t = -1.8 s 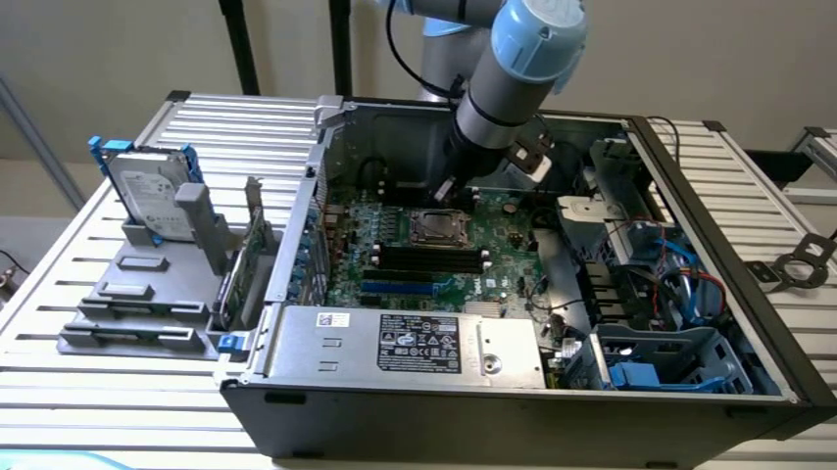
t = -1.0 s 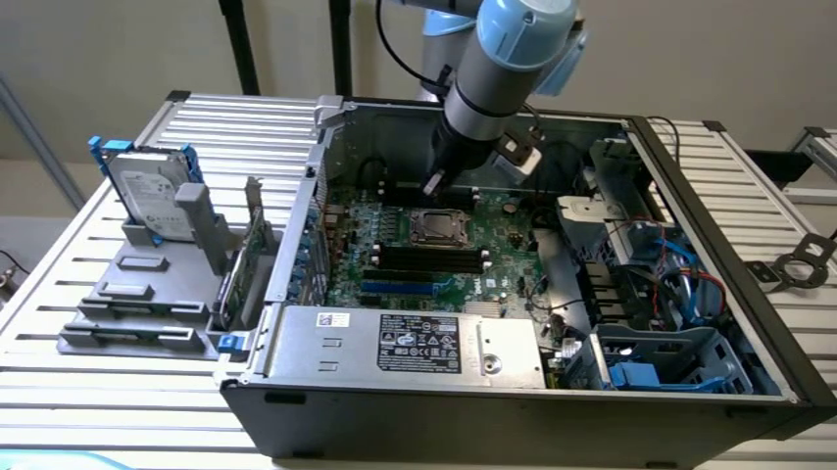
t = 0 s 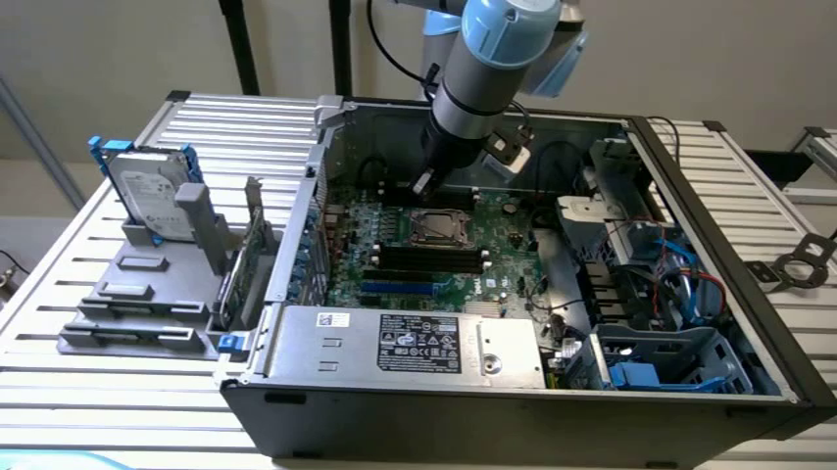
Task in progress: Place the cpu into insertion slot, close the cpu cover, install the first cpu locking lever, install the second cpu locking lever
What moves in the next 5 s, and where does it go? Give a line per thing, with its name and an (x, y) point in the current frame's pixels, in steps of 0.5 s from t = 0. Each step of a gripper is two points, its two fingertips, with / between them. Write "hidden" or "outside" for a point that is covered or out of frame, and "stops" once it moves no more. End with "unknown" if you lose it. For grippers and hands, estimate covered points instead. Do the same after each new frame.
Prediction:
gripper: (427, 203)/(427, 202) (427, 203)/(427, 202) (427, 203)/(427, 202) (427, 203)/(427, 203) (427, 206)/(427, 206) (427, 207)/(427, 207) (427, 207)/(428, 207) (428, 213)/(428, 213) (428, 222)/(428, 222) (421, 226)/(421, 226) (418, 231)/(418, 230)

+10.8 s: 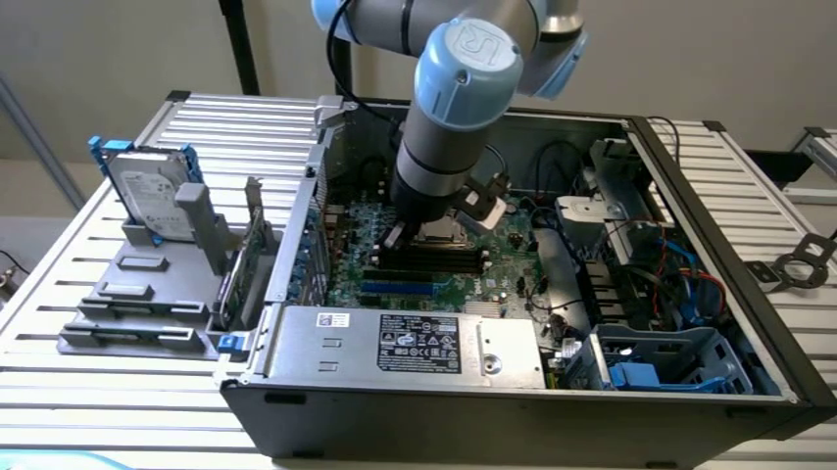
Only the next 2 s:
gripper: (406, 248)/(407, 247) (406, 243)/(407, 242) (403, 234)/(403, 234) (397, 228)/(397, 228) (395, 226)/(395, 226)

